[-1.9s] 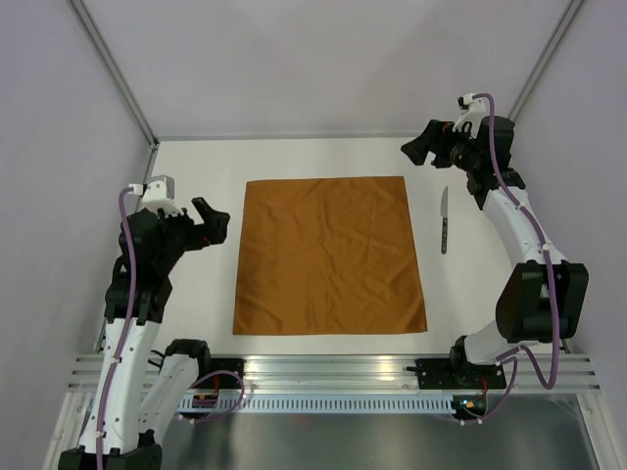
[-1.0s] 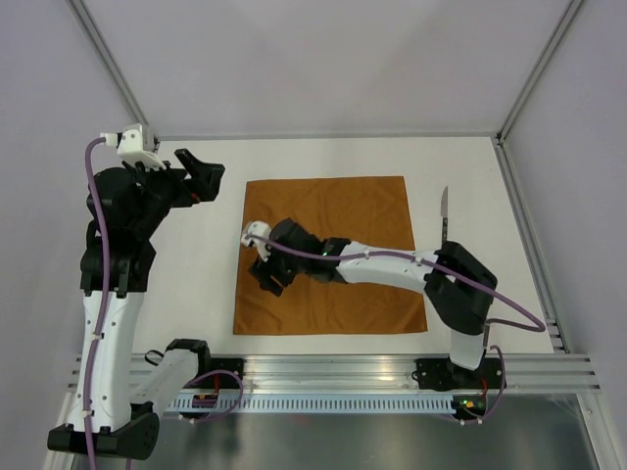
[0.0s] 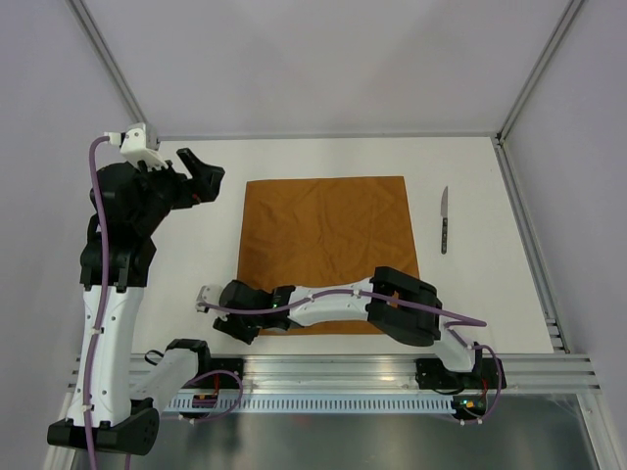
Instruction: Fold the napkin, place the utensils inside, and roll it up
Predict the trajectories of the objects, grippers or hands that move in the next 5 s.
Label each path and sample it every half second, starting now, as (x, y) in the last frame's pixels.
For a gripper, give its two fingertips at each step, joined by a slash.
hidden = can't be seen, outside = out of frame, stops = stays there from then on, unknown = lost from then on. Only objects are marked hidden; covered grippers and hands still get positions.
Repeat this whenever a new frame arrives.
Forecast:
orange-brown cloth napkin: (328, 257) (328, 257) (328, 257) (328, 255) (335, 250) (344, 243) (351, 237) (354, 235) (355, 233) stops
robot's left gripper: (187, 174)/(221, 169) (188, 176)/(221, 171) (188, 176)/(221, 171) (188, 175)/(221, 170) (190, 172)/(223, 167) (197, 176)/(229, 171) (200, 176)/(232, 172) stops
robot's right gripper: (234, 335)/(238, 324) (233, 335)/(236, 325) (236, 327)/(236, 327) (236, 302)/(236, 302) (281, 240)/(281, 240) (335, 212)/(335, 212) (366, 196)/(366, 196) (380, 195)/(380, 195) (386, 186)/(386, 186) (390, 181)/(390, 181) (395, 174)/(395, 174)

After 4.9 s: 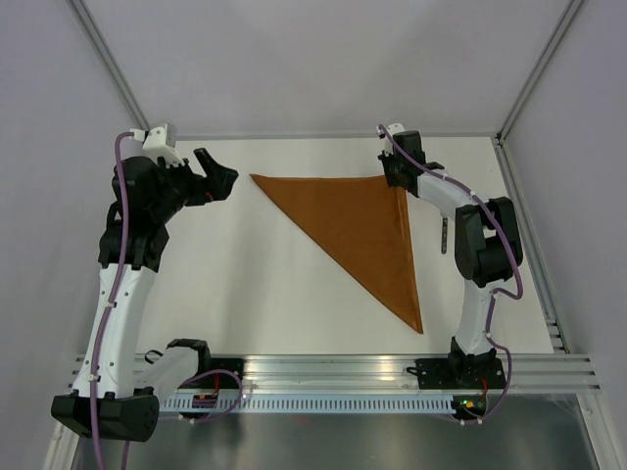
dark-handled knife: (444, 220) (444, 220) (444, 220) (444, 220) (444, 220) (444, 220) (442, 220) (441, 219) (438, 214) (436, 210) (416, 214)
robot's left gripper: (204, 176)/(235, 172) (205, 177)/(236, 173) (206, 178)/(236, 173) (206, 179)/(237, 175) (207, 184)/(236, 179) (214, 188)/(241, 183) (216, 190)/(243, 185) (223, 190)/(248, 183) stops
robot's right gripper: (394, 175)/(394, 175) (400, 173)/(400, 173) (402, 174)/(402, 174) (401, 180)/(406, 179) (417, 185)/(434, 182) (442, 220)/(457, 219) (443, 227)/(446, 227) (447, 226)/(447, 226) (443, 219)/(443, 219) stops

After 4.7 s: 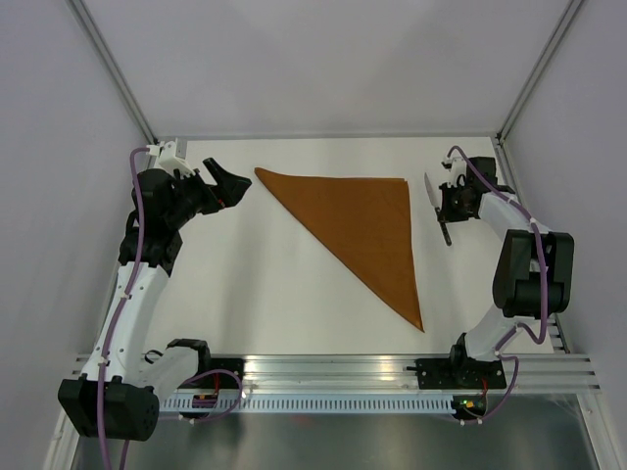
dark-handled knife: (437, 210) (397, 217) (357, 225) (331, 236) stops
robot's left gripper: (223, 187)/(248, 180) (223, 188)/(248, 181) (224, 189)/(249, 182) (224, 190)/(249, 183) (224, 192)/(249, 184) (225, 192)/(250, 184) (225, 191)/(250, 183) (228, 189)/(252, 180) (231, 188)/(255, 180) (245, 181)/(268, 179) (346, 244)/(366, 270)
robot's right gripper: (443, 218)/(443, 218) (427, 218)/(427, 218) (367, 230)/(367, 230) (339, 242)/(339, 242) (336, 242)/(336, 242) (337, 241)/(337, 241) (336, 242)/(336, 242) (336, 242)/(336, 242) (335, 243)/(338, 241) (332, 234)/(346, 225) (431, 157)/(448, 159)

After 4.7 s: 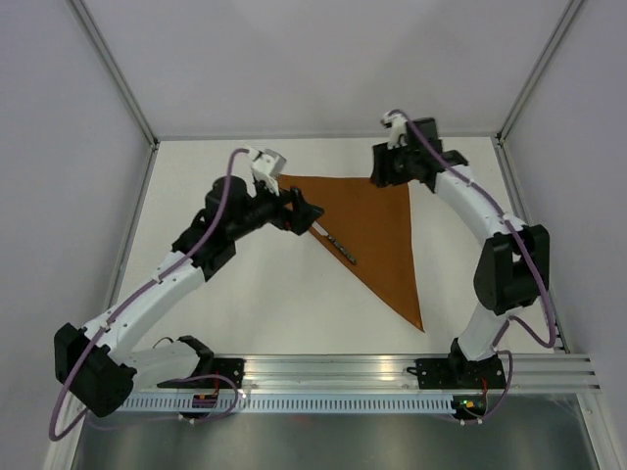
orange-brown cloth napkin: (359, 228) (359, 228) (359, 228) (359, 228) (359, 228) (358, 227) (354, 220) (349, 214) stops
robot's left gripper: (297, 196)/(322, 209) (374, 280)/(388, 310) (411, 300)/(420, 331) (417, 315)/(421, 333) (419, 322)/(420, 326) (419, 311)/(419, 311) (377, 233)/(377, 233) (326, 212)/(326, 212) (314, 211)/(314, 211) (306, 209)/(306, 209) (304, 214)/(304, 214)
robot's right gripper: (372, 180)/(388, 176) (435, 160)/(452, 162) (435, 162)/(450, 164) (435, 163)/(449, 165) (437, 164)/(451, 166) (437, 164)/(450, 166) (436, 164)/(450, 166) (429, 161)/(442, 163) (419, 165)/(433, 166) (416, 168)/(429, 168) (414, 169)/(427, 169)

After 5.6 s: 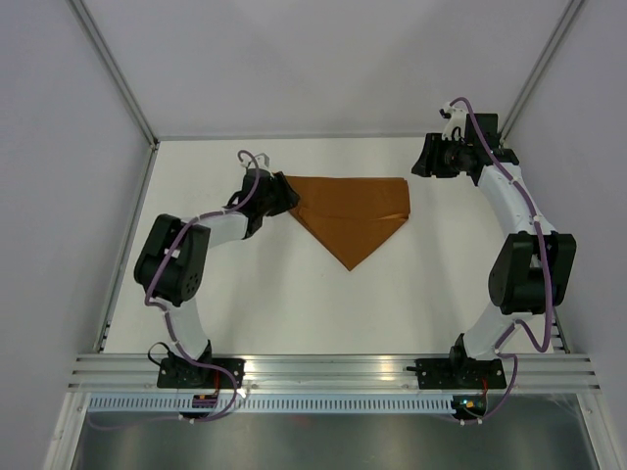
orange-brown cloth napkin: (346, 211) (346, 211) (346, 211) (346, 211) (348, 212) (352, 214) (357, 219) (362, 224) stops
robot's left gripper: (284, 201)/(298, 196) (254, 172)/(265, 164) (258, 183)/(268, 175) (262, 178)/(265, 176) (275, 175)/(275, 175) (314, 179)/(314, 179) (347, 212)/(347, 212) (350, 246)/(350, 246) (349, 257)/(349, 257) (350, 242)/(355, 248) (310, 186)/(320, 189)
robot's right gripper: (413, 170)/(427, 169) (413, 171)/(426, 171) (412, 173)/(425, 173) (412, 173)/(425, 173) (412, 174)/(424, 174) (412, 175)/(424, 175) (410, 178)/(423, 178) (403, 182)/(415, 180) (402, 191)/(414, 189) (402, 195)/(414, 193) (409, 225)/(418, 224)

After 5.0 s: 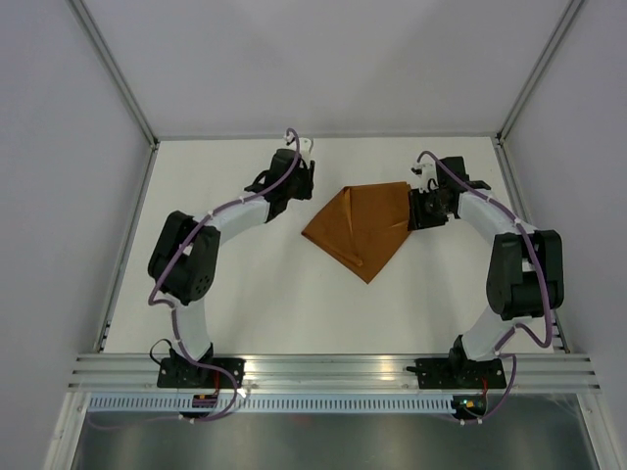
orange-brown cloth napkin: (365, 227) (360, 225) (354, 223) (348, 221) stops
robot's left gripper: (305, 184)/(314, 186) (298, 207)/(302, 207) (302, 216)/(305, 216) (301, 231)/(304, 231) (283, 227)/(290, 226) (264, 181)/(291, 179) (269, 175)/(296, 176) (271, 173)/(297, 175) (274, 176)/(299, 178) (278, 178)/(301, 180) (278, 181)/(300, 183)
robot's right gripper: (409, 228)/(419, 226) (407, 236)/(415, 234) (401, 212)/(409, 211) (385, 197)/(393, 195) (392, 191)/(402, 188) (398, 192)/(408, 182) (354, 254)/(355, 238) (347, 268)/(346, 251) (342, 268)/(341, 250) (342, 264)/(344, 244) (343, 263)/(345, 248)

